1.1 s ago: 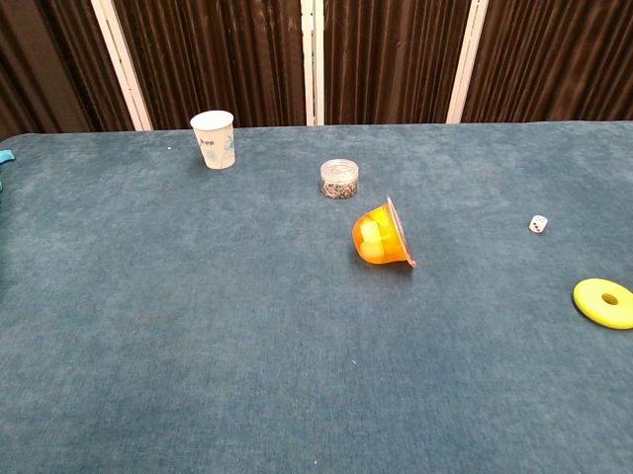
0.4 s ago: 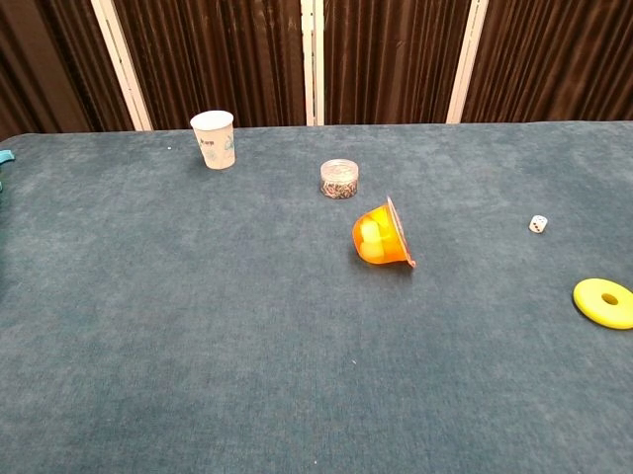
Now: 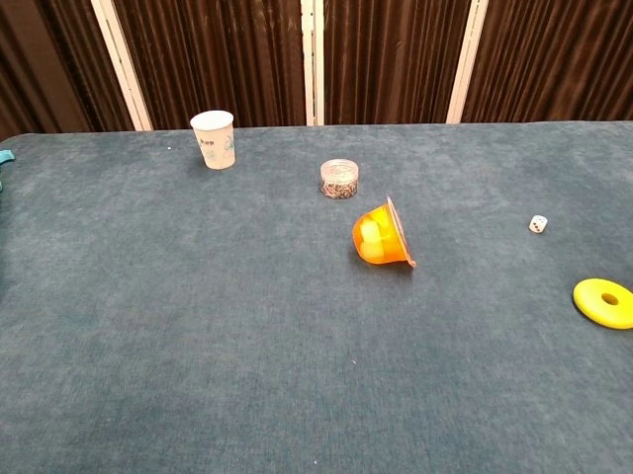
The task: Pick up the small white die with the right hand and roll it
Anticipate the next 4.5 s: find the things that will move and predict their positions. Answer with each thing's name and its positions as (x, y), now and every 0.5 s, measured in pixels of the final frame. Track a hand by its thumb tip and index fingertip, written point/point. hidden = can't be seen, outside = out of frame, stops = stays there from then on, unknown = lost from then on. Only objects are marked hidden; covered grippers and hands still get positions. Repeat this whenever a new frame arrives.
small white die: (538, 224) (538, 224) (538, 224) (538, 224) (538, 224) (534, 219) (524, 202) (505, 179) (509, 251) (533, 280)
right robot hand: outside (591, 201)/(558, 150) (563, 215)/(542, 184) (554, 231)/(538, 204) (544, 236)/(533, 216) (538, 224)/(532, 211) (528, 207)/(521, 194) (514, 167)/(502, 149) (544, 161)/(514, 122) (598, 177)/(563, 118)

